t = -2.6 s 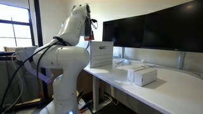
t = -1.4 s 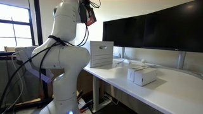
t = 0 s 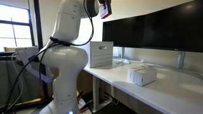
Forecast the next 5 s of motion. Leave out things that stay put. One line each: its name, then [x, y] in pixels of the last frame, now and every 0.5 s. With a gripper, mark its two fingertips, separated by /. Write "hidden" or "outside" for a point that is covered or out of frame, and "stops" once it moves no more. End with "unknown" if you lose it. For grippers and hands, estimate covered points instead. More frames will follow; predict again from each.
red and white box: [105, 9] [106, 13] [108, 16] [109, 18] [109, 20] [109, 21] [113, 20] [119, 17] [125, 13] [131, 9] [140, 6]
gripper: [108, 9]/[105, 9] [109, 13]/[106, 12] [111, 17]/[108, 16] [112, 20]/[109, 19] [112, 22]/[109, 20] [112, 22]/[109, 20] [116, 21]/[112, 20] [120, 18]/[117, 16] [124, 17]/[120, 14] [134, 8]/[129, 5] outside

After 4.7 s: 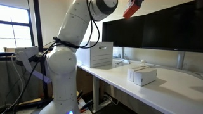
red and white box: [133, 8] [143, 5] [154, 2] [163, 1] [172, 9] [181, 13] [192, 17] [199, 24] [201, 27] hidden hidden
gripper: [139, 3]/[133, 0] outside outside outside outside [190, 7]/[179, 6] outside/[194, 6] outside outside outside outside

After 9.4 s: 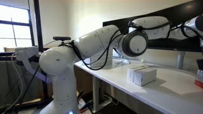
red and white box: [202, 78] [201, 77] [199, 76] stops
gripper: outside outside/[197, 77] outside/[194, 73] outside/[193, 67] [202, 62]/[186, 60] outside/[185, 52] outside/[186, 42] [202, 27]/[183, 30] [193, 14]/[176, 18] [181, 4]/[165, 9] [165, 0]/[150, 3]

